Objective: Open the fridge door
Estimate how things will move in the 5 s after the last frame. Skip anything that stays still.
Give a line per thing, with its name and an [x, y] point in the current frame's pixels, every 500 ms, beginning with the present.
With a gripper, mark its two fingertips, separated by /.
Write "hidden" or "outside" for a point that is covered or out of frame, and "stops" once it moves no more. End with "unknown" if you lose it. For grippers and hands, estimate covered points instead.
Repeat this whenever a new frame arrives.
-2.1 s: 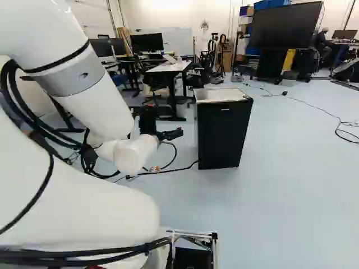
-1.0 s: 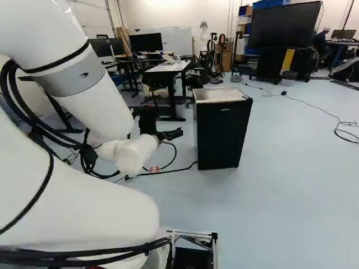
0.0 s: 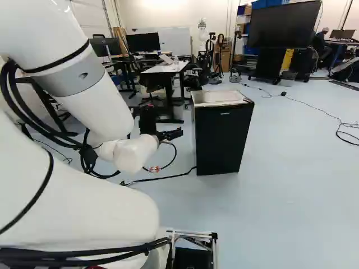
black mini fridge door: [222, 139] [222, 142] [223, 145] [223, 148] stops
robot's right gripper: [154, 128]/[179, 129] [154, 128]/[179, 129] [154, 128]/[179, 129] [154, 128]/[179, 129] [154, 128]/[179, 129] [155, 125]/[179, 126] [157, 122]/[180, 124] [158, 119]/[180, 122] [161, 119]/[182, 123] [167, 120]/[186, 125] [172, 121]/[191, 127]

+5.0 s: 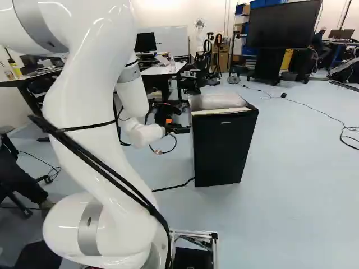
robot's right gripper: [172, 121]/[191, 127] [177, 121]/[195, 128] [182, 117]/[199, 125] [185, 119]/[201, 127] [188, 116]/[203, 125] [189, 115]/[205, 124] [197, 115]/[212, 125] [202, 119]/[217, 130] [201, 119]/[216, 130] [196, 119]/[212, 128] [190, 118]/[206, 127]

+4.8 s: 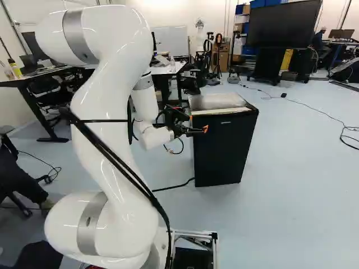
black mini fridge door: [223, 148] [223, 148] [223, 148] [223, 148] [223, 148] [223, 148] [224, 149] [225, 150] [226, 153] [228, 159] [232, 163]
robot's right gripper: [192, 118]/[209, 127] [187, 118]/[203, 126] [185, 119]/[201, 127] [184, 120]/[201, 127] [185, 119]/[201, 126] [187, 118]/[203, 125] [190, 117]/[205, 125] [193, 118]/[209, 126] [198, 122]/[214, 132] [207, 128]/[222, 140] [219, 134]/[234, 150]

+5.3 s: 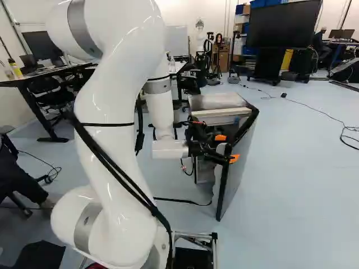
black mini fridge door: [234, 165] [236, 166] [238, 167] [245, 169] [254, 170] [262, 171] [267, 170] [270, 169] stops
robot's right gripper: [226, 139]/[240, 158] [230, 142]/[244, 161] [238, 142]/[251, 162] [252, 146]/[263, 169] [269, 150]/[277, 177] [284, 153]/[292, 181] [298, 153]/[304, 182] [306, 151]/[312, 180] [297, 149]/[305, 177] [280, 144]/[293, 169] [263, 140]/[280, 162]

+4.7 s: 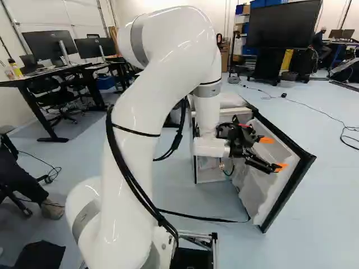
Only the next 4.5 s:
robot's right gripper: [273, 142]/[288, 166] [256, 138]/[274, 159] [239, 136]/[259, 153] [236, 134]/[256, 151] [225, 130]/[246, 144] [206, 124]/[228, 135] [181, 123]/[204, 129] [164, 125]/[188, 128] [156, 128]/[180, 129] [154, 128]/[179, 129]

